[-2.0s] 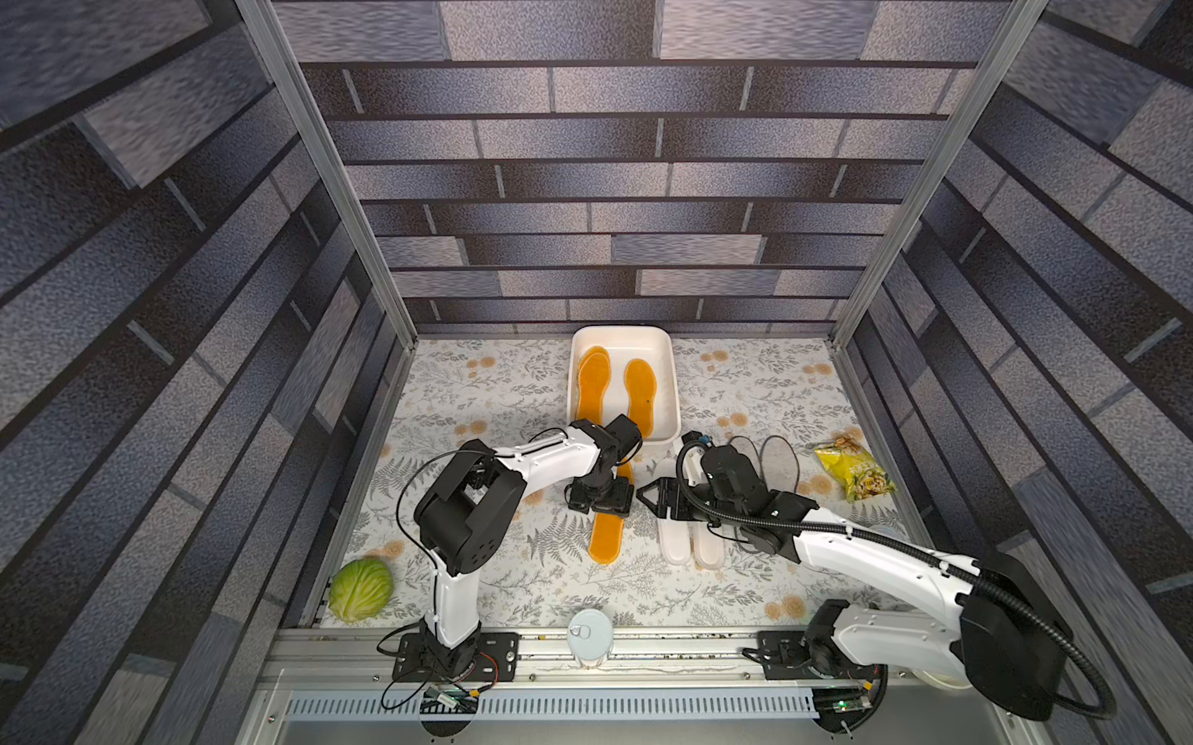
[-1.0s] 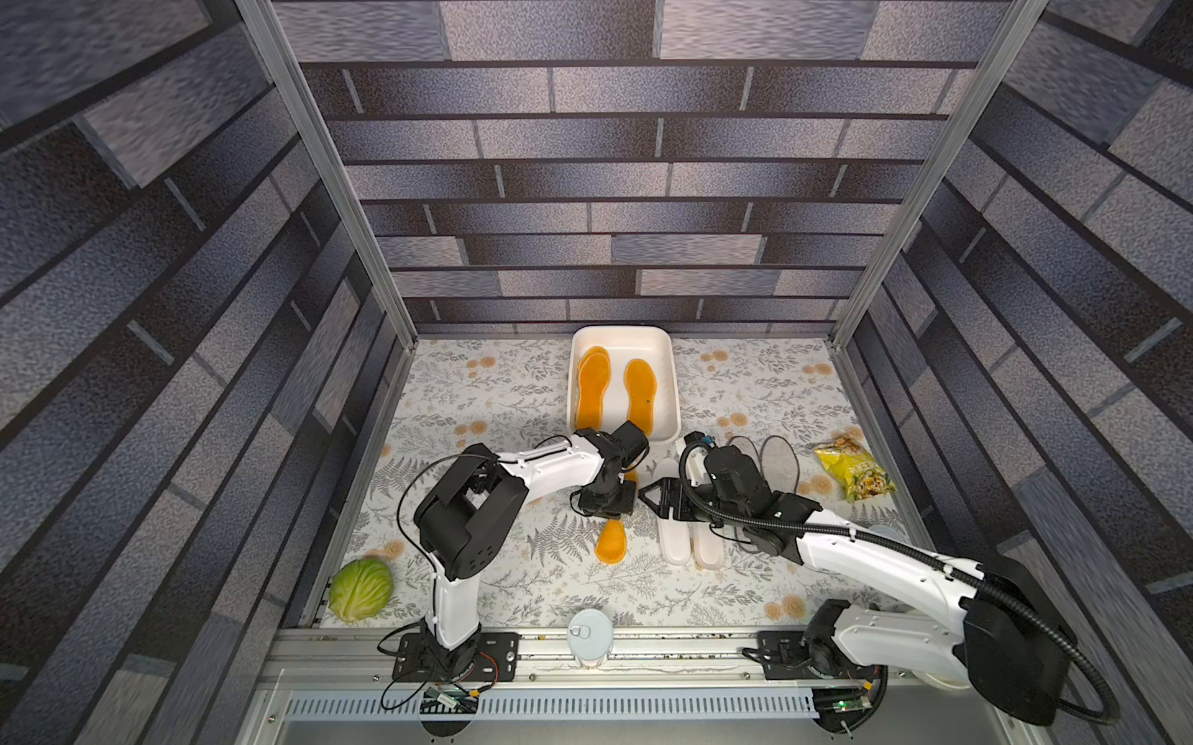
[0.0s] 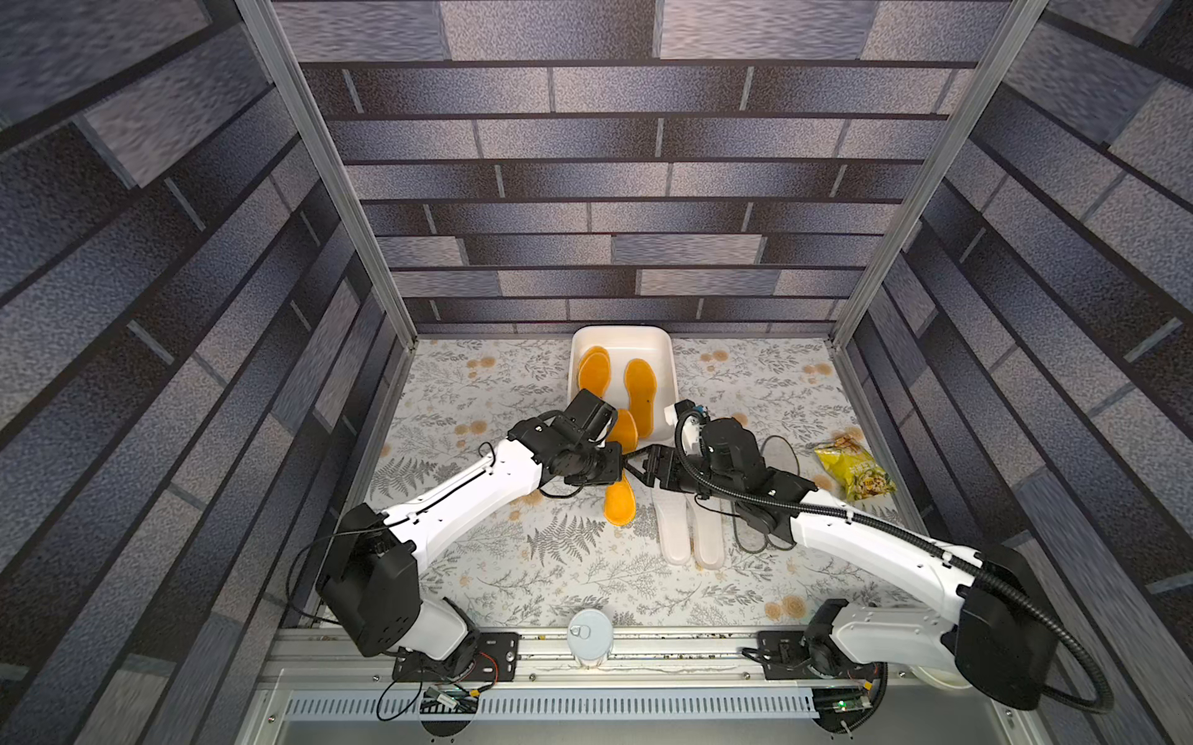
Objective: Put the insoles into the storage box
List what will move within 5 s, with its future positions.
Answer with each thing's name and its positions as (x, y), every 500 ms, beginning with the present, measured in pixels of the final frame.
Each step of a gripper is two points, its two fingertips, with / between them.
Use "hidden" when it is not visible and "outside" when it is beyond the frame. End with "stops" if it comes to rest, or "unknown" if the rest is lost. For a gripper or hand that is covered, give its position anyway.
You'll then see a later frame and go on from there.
orange insole: (621, 467) (619, 458) (620, 459) (622, 457) (631, 430) (634, 373) (634, 386) (638, 393) stops
robot's left gripper: (616, 474)/(620, 473) (614, 467)/(619, 467) (617, 471)/(622, 471) (599, 472)/(638, 470) (574, 467)/(621, 463) (561, 474)/(607, 465) stops
robot's right gripper: (622, 460)/(643, 464) (619, 442)/(639, 449) (612, 438)/(621, 442) (614, 437)/(615, 438) (626, 407)/(628, 407) (629, 349)/(631, 350) (627, 375)/(628, 375) (636, 376)/(637, 377) (639, 386)/(643, 387) (633, 381)/(635, 381) (637, 386)/(646, 391)

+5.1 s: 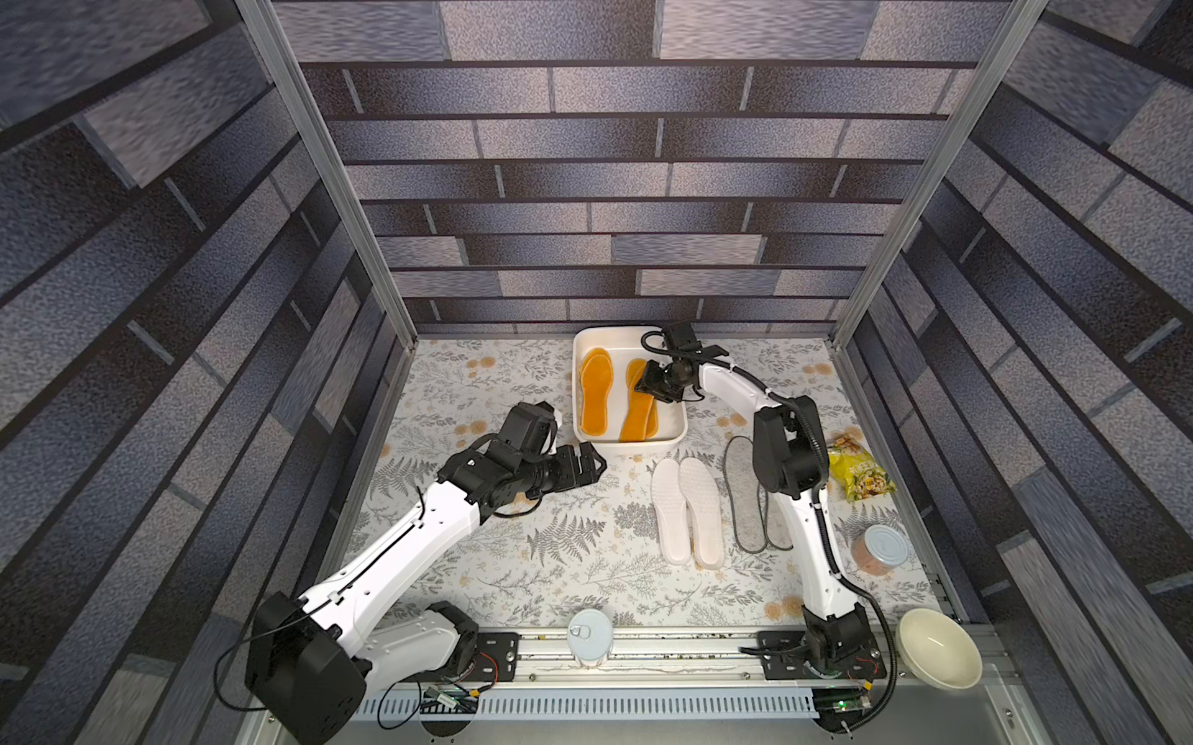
robot's left gripper: (563, 478)/(605, 465) (563, 478)/(605, 466) (563, 479)/(605, 466) (595, 501)/(638, 493) (633, 511)/(677, 508) (641, 525)/(687, 526) (646, 530)/(686, 534) (653, 529)/(681, 532) (657, 530)/(677, 532) (663, 531)/(671, 532) (662, 529)/(663, 529)
robot's right gripper: (638, 387)/(649, 393) (638, 376)/(656, 384) (644, 365)/(663, 373) (661, 334)/(683, 341) (693, 382)/(718, 389) (712, 432)/(738, 440) (721, 434)/(749, 443) stops

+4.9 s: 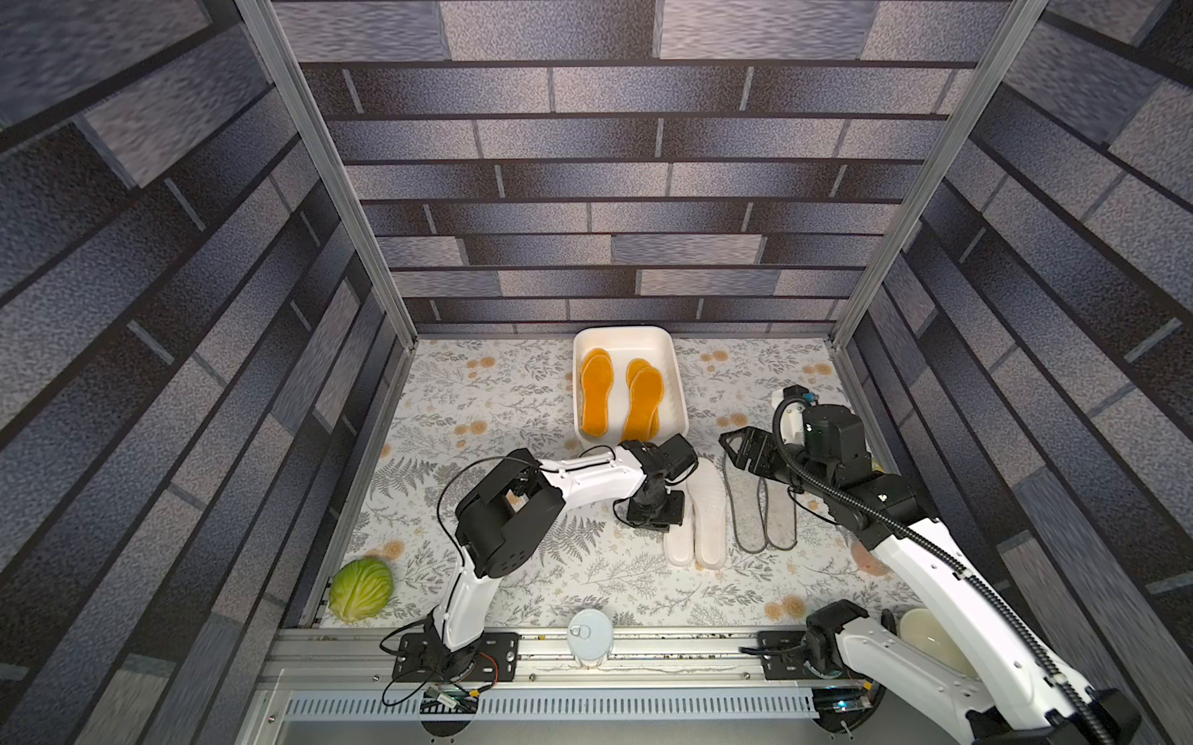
white insole: (677, 508) (654, 475) (615, 453) (565, 439) (555, 437) stops
robot's left gripper: (665, 529)/(667, 529) (651, 502)/(652, 502) (583, 472)/(585, 472) (550, 464)/(552, 463) stops
robot's right gripper: (722, 437)/(750, 446) (703, 435)/(731, 445) (640, 387)/(665, 397) (629, 405)/(656, 413) (631, 400)/(660, 406) (635, 399)/(664, 406) (628, 397)/(655, 405) (623, 388)/(650, 394) (619, 380)/(644, 385) (616, 373)/(638, 378) (622, 372)/(629, 374)

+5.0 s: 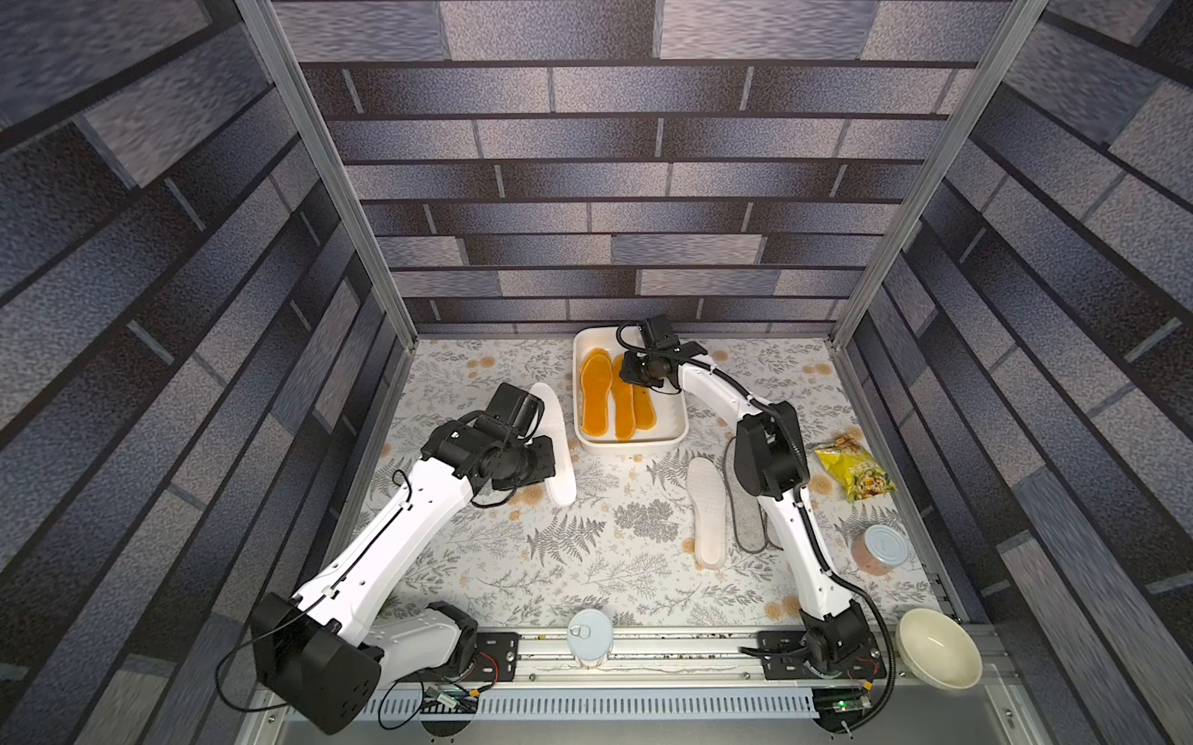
white insole: (552, 443) (552, 443) (552, 443) (552, 443) (552, 443) (552, 443) (552, 443) (564, 434) (590, 408) (607, 386) (605, 381)
robot's left gripper: (545, 469)/(546, 469) (545, 469)/(546, 469) (544, 469)/(546, 469) (544, 469)/(546, 469) (544, 469)/(546, 469) (544, 469)/(546, 469) (544, 470)/(546, 469) (553, 465)/(554, 464) (591, 432)/(592, 432) (602, 409)/(603, 409) (596, 405)/(597, 404)
robot's right gripper: (622, 372)/(629, 374) (632, 365)/(634, 366) (636, 356)/(637, 356) (643, 366)/(646, 367) (644, 364)/(656, 368) (642, 356)/(657, 362) (641, 362)/(660, 368) (635, 360)/(653, 366) (627, 342)/(632, 353) (622, 351)/(625, 363) (613, 363)/(619, 373)

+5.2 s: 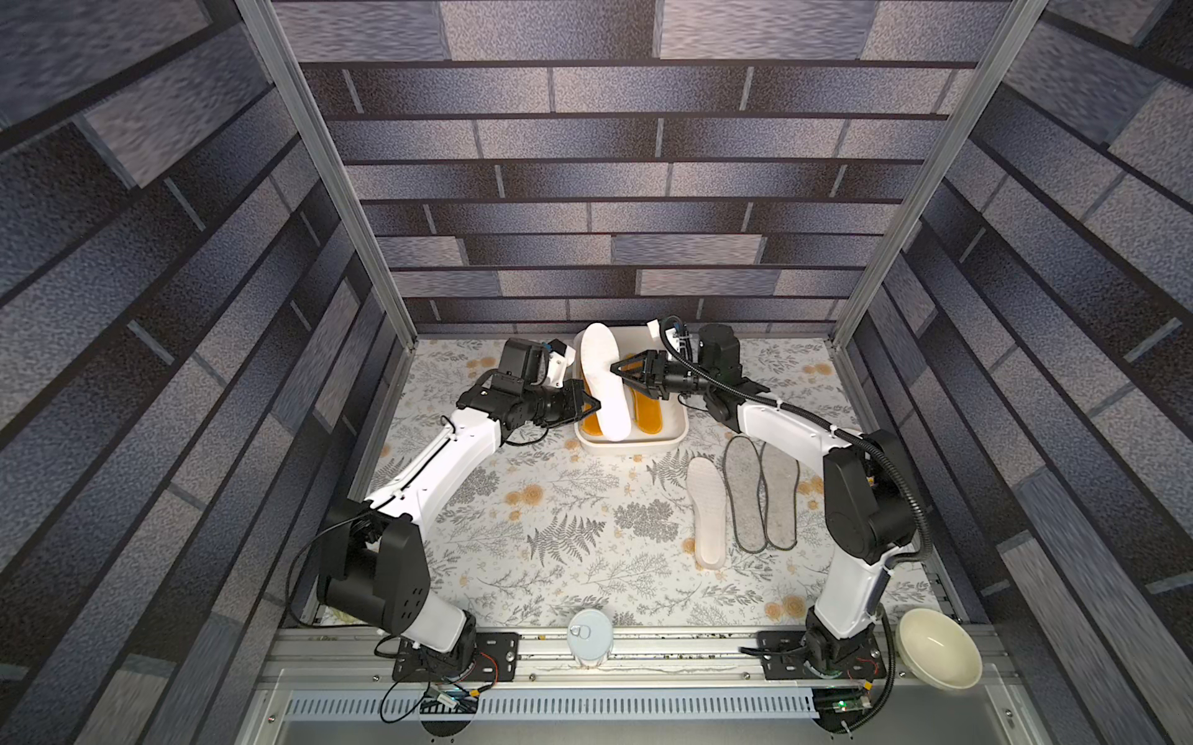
robot's left gripper: (599, 406)/(600, 405) (597, 394)/(598, 394) (592, 397)/(601, 394) (540, 401)/(578, 389) (531, 426)/(568, 411) stops
robot's right gripper: (610, 369)/(615, 377) (609, 390)/(612, 392) (612, 392)/(613, 392) (616, 377)/(617, 378) (605, 386)/(606, 386) (600, 396)/(600, 397) (598, 402)/(599, 403) (594, 403)/(595, 403) (593, 403)/(594, 404) (592, 403)/(599, 407) (594, 401)/(610, 407)

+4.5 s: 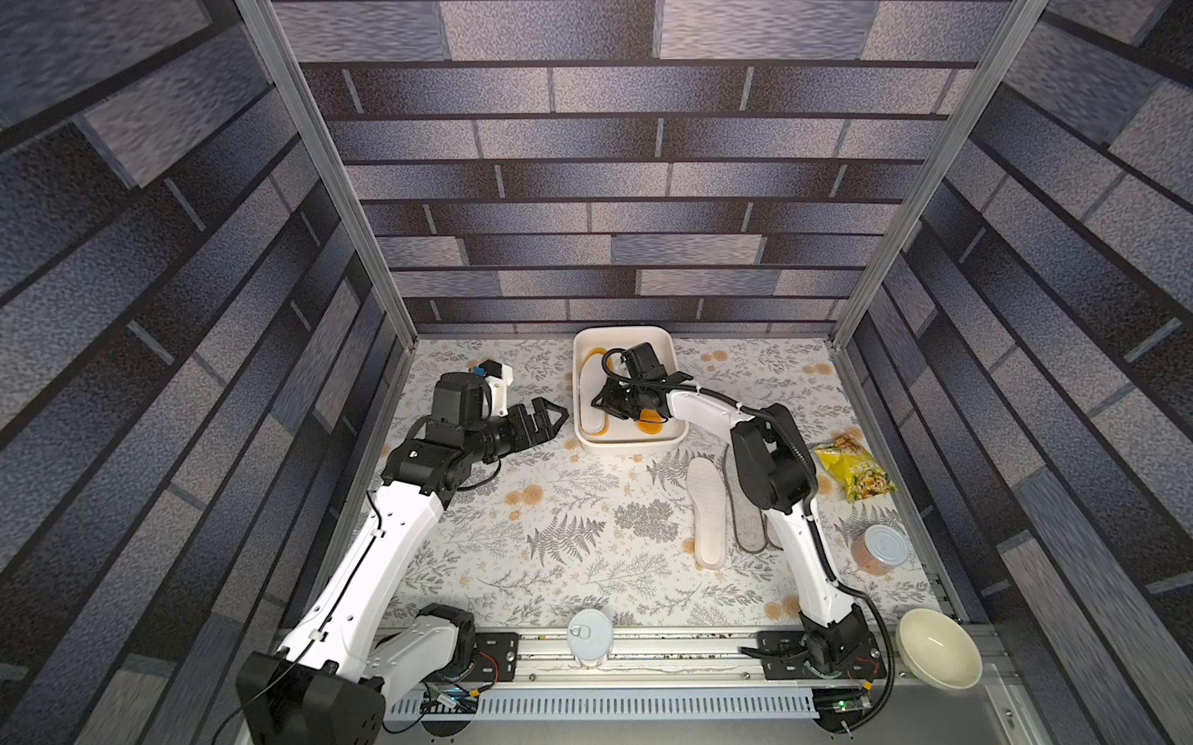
robot's left gripper: (529, 429)/(566, 414) (530, 429)/(567, 414) (536, 436)/(573, 420) (584, 457)/(622, 448) (609, 472)/(645, 462) (613, 474)/(649, 464) (615, 479)/(651, 469) (615, 484)/(652, 474) (614, 484)/(652, 475) (613, 485)/(650, 475) (604, 480)/(641, 469)
robot's right gripper: (592, 403)/(599, 407) (594, 401)/(610, 407) (605, 375)/(624, 381) (658, 404)/(681, 407) (706, 499)/(732, 508) (713, 526)/(737, 536) (706, 522)/(729, 532) (706, 515)/(728, 525) (705, 514)/(719, 520) (706, 512)/(709, 514) (717, 502)/(718, 502)

